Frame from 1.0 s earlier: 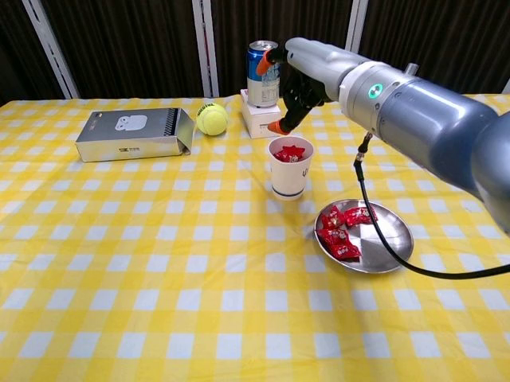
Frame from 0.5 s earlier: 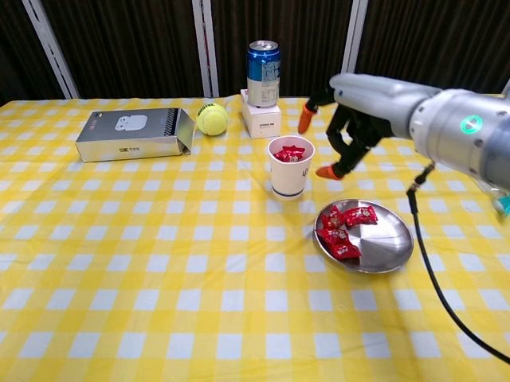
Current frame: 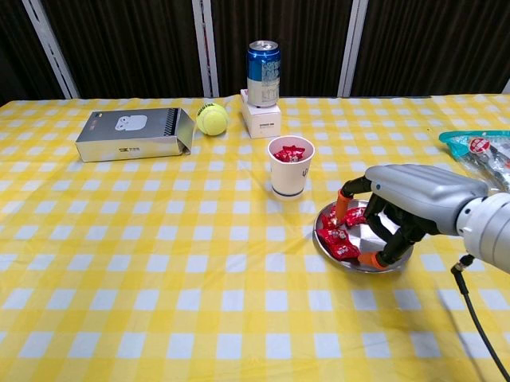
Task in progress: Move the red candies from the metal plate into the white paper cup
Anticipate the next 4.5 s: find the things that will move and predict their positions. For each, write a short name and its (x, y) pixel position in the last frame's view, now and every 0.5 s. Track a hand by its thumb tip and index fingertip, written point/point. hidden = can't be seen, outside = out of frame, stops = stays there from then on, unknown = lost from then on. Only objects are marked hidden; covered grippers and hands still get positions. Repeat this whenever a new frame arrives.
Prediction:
red wrapped candy: (332, 236) (332, 236) (335, 237) (336, 236) (338, 223) (334, 177) (300, 132) (295, 142) (285, 144) (282, 144)
red wrapped candy: (345, 251) (345, 251) (345, 251) (343, 248) (346, 230) (341, 184) (304, 139) (299, 149) stops
five-fingered robot hand: (359, 258)/(339, 219) (354, 261)/(336, 224) (343, 262)/(331, 230) (339, 254)/(332, 231) (338, 231)/(335, 219) (334, 185)/(331, 174) (299, 138)/(297, 128) (293, 148)/(292, 138) (283, 147)/(275, 121) (284, 137)/(271, 100)

